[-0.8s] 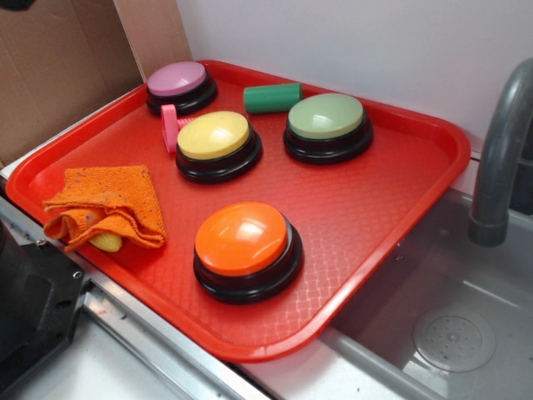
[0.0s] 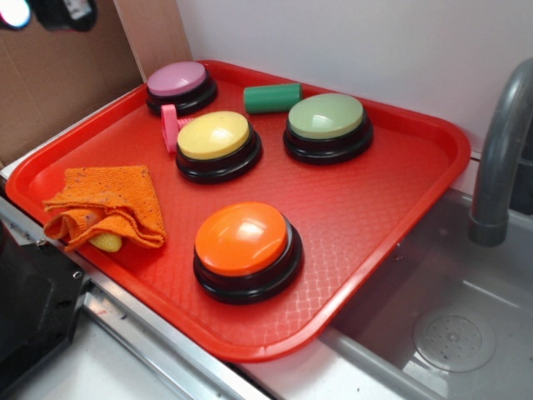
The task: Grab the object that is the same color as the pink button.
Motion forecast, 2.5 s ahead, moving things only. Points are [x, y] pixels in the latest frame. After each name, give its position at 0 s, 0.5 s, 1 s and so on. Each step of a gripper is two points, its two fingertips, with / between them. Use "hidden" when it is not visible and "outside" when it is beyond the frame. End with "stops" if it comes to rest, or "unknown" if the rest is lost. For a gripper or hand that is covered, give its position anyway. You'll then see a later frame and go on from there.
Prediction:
pink plastic toy screw: [181, 127] [181, 127] [181, 127] [181, 127] [182, 127] [173, 113]
robot's right gripper: [26, 32]/[80, 31] [84, 67]/[145, 49] [129, 108]/[184, 84] [159, 128]/[208, 101] [171, 137]/[198, 120] [154, 114]/[179, 102]

